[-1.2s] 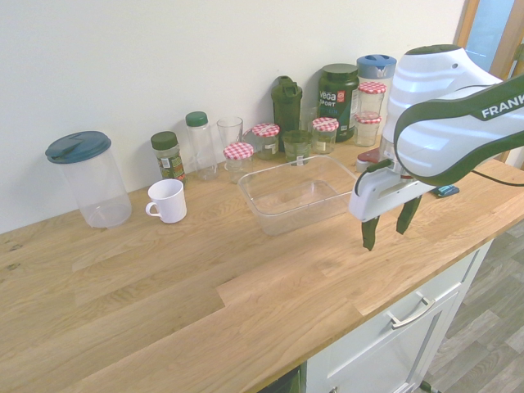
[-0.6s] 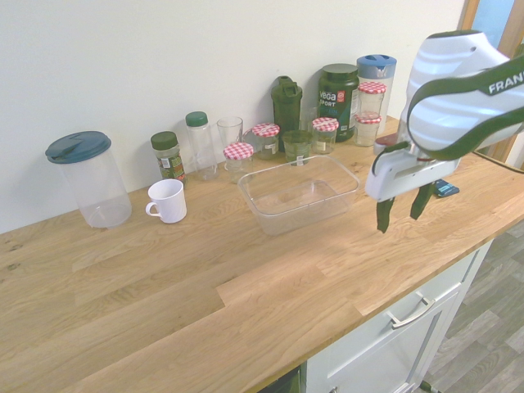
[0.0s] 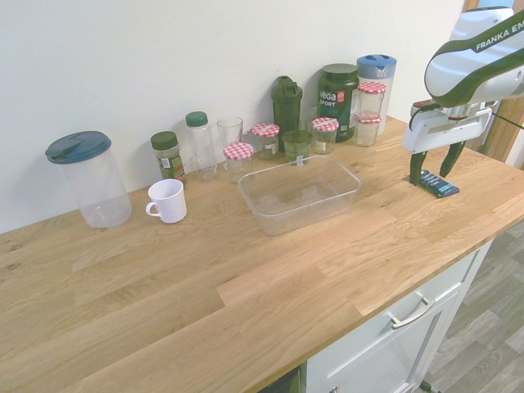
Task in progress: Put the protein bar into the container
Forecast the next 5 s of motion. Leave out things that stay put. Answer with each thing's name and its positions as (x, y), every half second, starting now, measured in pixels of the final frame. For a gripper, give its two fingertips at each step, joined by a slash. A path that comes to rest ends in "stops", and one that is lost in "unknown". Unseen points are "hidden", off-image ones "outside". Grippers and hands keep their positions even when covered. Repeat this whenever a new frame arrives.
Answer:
blue protein bar: (434, 183) (434, 183) (434, 184) (433, 184) (433, 185) (417, 180) (385, 166) (353, 153) (332, 147) (321, 146) (318, 150)
robot gripper: (414, 184)/(442, 176) (416, 184)/(442, 176) (418, 184)/(442, 176) (419, 184)/(438, 178) (420, 185)/(434, 181) (405, 180)/(417, 175) (372, 167)/(385, 162) (339, 153)/(352, 149) (319, 148)/(332, 142) (308, 148)/(322, 142) (305, 152)/(319, 146)

